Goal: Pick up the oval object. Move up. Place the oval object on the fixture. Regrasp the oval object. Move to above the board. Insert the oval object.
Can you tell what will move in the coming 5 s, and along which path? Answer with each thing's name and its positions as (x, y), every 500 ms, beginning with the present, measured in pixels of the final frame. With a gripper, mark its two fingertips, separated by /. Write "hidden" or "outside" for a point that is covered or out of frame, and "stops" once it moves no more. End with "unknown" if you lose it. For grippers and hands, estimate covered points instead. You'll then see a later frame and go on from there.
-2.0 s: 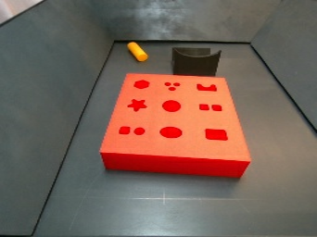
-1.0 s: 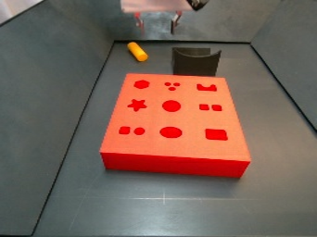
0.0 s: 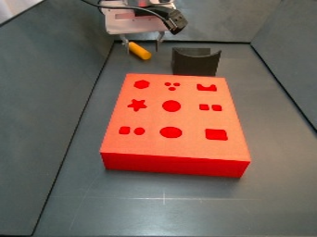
yellow oval peg: (140, 51) (139, 51) (141, 51) (141, 50) (140, 49) (140, 40) (141, 26) (142, 13) (148, 8) (154, 2) (167, 2)
gripper: (156, 51)/(131, 53) (154, 54)/(131, 58) (149, 55)/(138, 57) (149, 55)/(139, 57) (148, 54)/(138, 57) (148, 44)/(138, 46) (149, 32)/(138, 34) (148, 14)/(137, 16) outside (162, 3)/(146, 2) (177, 6)/(162, 4)

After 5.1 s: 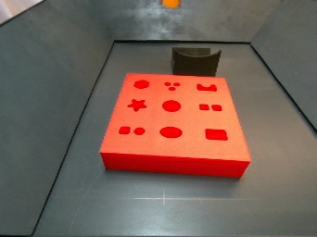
yellow oval peg: (170, 2) (185, 1) (196, 4) (198, 7) (197, 18) (195, 43) (195, 56) stops
gripper: (180, 6)/(164, 4) (192, 6)/(177, 5) (208, 7)/(192, 7) (210, 6)/(194, 7) (208, 21)/(193, 22) (205, 47)/(192, 47) (205, 56)/(192, 56) (215, 48)/(185, 49) (221, 24)/(188, 24) (227, 9)/(191, 7) (228, 2)/outside

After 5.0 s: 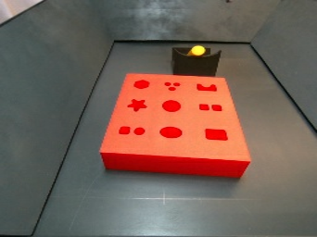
yellow oval peg: (194, 56) (194, 56) (194, 56) (194, 56) (194, 56) (194, 56) (194, 56) (194, 56) (194, 55) (196, 47) (199, 21)
gripper: (228, 2)/outside (226, 2)/outside (224, 0)/outside outside outside (216, 9)/(183, 7) (211, 34)/(180, 34) (209, 51)/(180, 52) (210, 53)/(181, 53) (204, 45)/(191, 45) (209, 17)/(195, 16)

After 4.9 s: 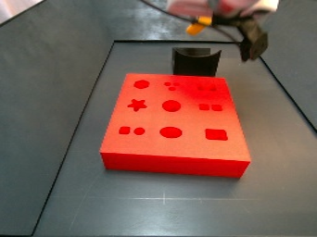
yellow oval peg: (199, 26) (199, 1) hidden hidden hidden hidden (148, 1) (167, 34) (164, 81) (174, 95) (176, 104)
gripper: (208, 23)/(194, 21) outside outside outside outside outside outside (185, 22)/(154, 21) (181, 74)/(152, 74) (189, 88)/(162, 89) (190, 98)/(165, 99)

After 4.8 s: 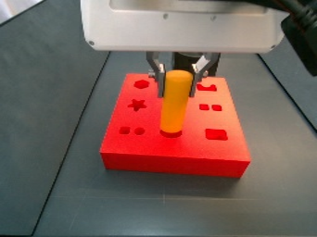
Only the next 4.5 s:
yellow oval peg: (175, 101) (177, 107) (178, 107) (176, 107) (174, 107) (171, 107) (172, 112) (174, 119) (167, 127) (170, 126)
gripper: (190, 95)/(164, 95) (191, 101)/(166, 101) (192, 101)/(168, 101) (192, 101)/(168, 100) (194, 101)/(170, 99) (187, 102)/(163, 100) (185, 102)/(160, 100) (191, 111)/(168, 109) (178, 126)/(156, 124) (181, 124)/(159, 123)

